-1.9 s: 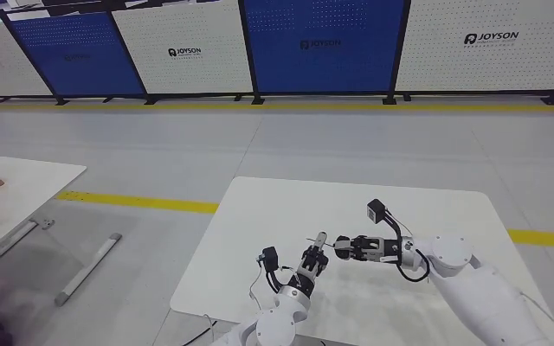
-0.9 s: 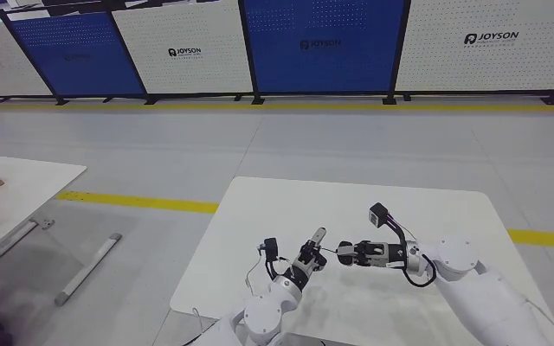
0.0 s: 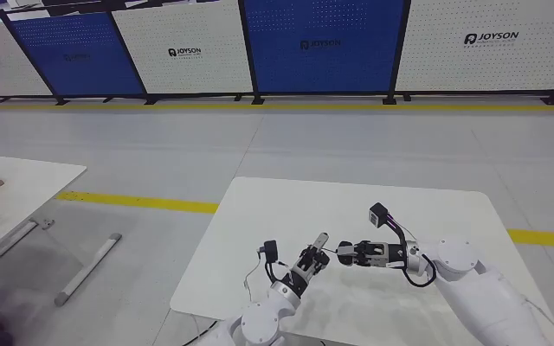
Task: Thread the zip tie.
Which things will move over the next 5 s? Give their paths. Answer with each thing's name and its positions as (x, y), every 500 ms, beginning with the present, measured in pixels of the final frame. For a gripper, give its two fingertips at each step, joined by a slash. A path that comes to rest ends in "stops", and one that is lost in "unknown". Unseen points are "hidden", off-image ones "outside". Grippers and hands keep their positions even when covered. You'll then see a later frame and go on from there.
black zip tie: (323, 248) (322, 246) (323, 247) (321, 246) (317, 246) (316, 239) (316, 234) (316, 231) (317, 236) (319, 241) (320, 247)
robot's left gripper: (321, 253)/(325, 232) (326, 242)/(326, 242) (325, 244)/(326, 241) (326, 243)/(326, 243) (320, 242)/(320, 242) (320, 241)/(320, 241) (319, 222)/(319, 222) (319, 225)/(319, 225) (326, 235)/(326, 235) (326, 240)/(327, 240) (324, 243)/(324, 243)
robot's right gripper: (335, 251)/(335, 251) (335, 251)/(335, 251) (335, 251)/(335, 251) (335, 251)/(335, 251) (349, 241)/(347, 253) (363, 238)/(356, 256) stops

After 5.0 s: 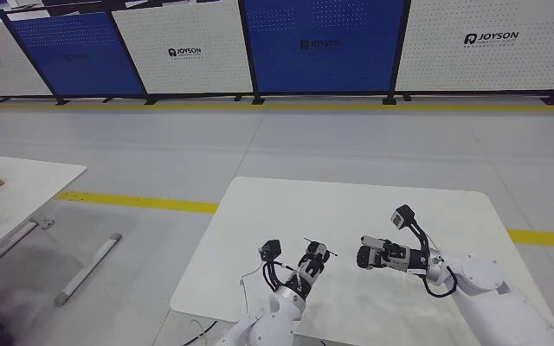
black zip tie: (320, 247) (313, 240) (306, 234) (304, 233) (311, 238) (323, 246) (319, 244) stops
robot's left gripper: (324, 243)/(324, 243) (317, 233)/(318, 233) (306, 235)/(306, 235) (308, 229)/(308, 229) (315, 231)/(315, 231) (327, 242)/(327, 242) (322, 240)/(322, 240) stops
robot's right gripper: (363, 238)/(356, 256) (363, 238)/(356, 256) (363, 238)/(356, 256) (363, 238)/(356, 256) (363, 238)/(356, 256) (363, 238)/(356, 256) (363, 238)/(356, 256) (370, 242)/(373, 252) (376, 245)/(388, 253) (391, 237)/(421, 243) (401, 231)/(440, 239)

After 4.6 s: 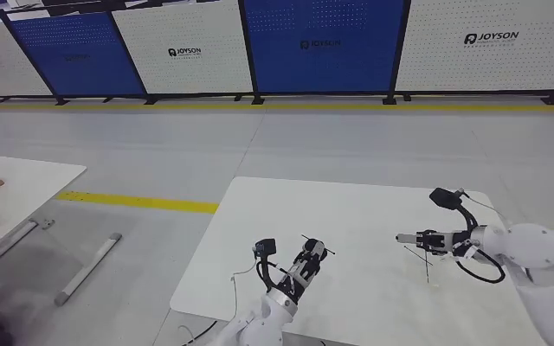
robot's right gripper: (396, 238)/(431, 244) (402, 236)/(442, 244) (404, 240)/(447, 247) (401, 247)/(445, 254) (402, 252)/(446, 259) (410, 256)/(439, 262) (410, 260)/(437, 267) (413, 262)/(434, 266) (416, 263)/(438, 268) (416, 263)/(432, 267) (420, 265)/(427, 266)

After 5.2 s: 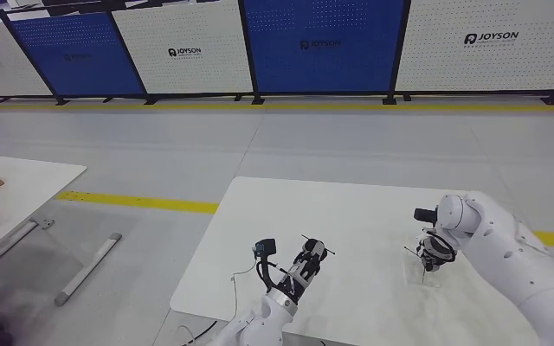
black zip tie: (319, 244) (319, 244) (319, 244) (319, 244) (319, 244) (319, 244) (319, 244) (319, 244) (319, 244) (330, 247) (333, 248)
black zip tie: (425, 266) (424, 263) (428, 255) (429, 254) (424, 249) (420, 248) (409, 249) (401, 250) (388, 253) stops
robot's left gripper: (322, 240)/(322, 240) (322, 240)/(322, 240) (322, 240)/(322, 240) (322, 240)/(322, 240) (322, 240)/(322, 240) (322, 240)/(322, 240) (322, 240)/(322, 240) (322, 240)/(322, 240) (322, 240)/(322, 240) (334, 243)/(334, 243) (338, 245)/(338, 245)
robot's right gripper: (423, 265)/(424, 265) (423, 262)/(423, 262) (426, 254)/(426, 254) (429, 254)/(430, 254) (424, 243)/(425, 243) (421, 247)/(422, 247) (406, 247)/(407, 247) (399, 248)/(399, 248) (385, 250)/(385, 250) stops

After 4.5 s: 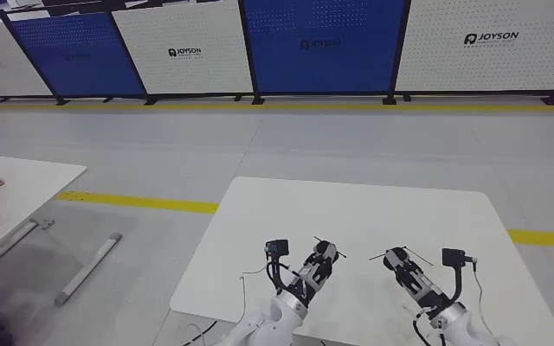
black zip tie: (388, 253) (383, 252) (380, 253) (377, 254) (376, 255) (373, 254) (369, 253) stops
robot's right gripper: (385, 250)/(385, 250) (385, 248)/(385, 248) (375, 251)/(375, 251) (375, 251)/(375, 251) (374, 252)/(374, 252) (366, 251)/(366, 251) stops

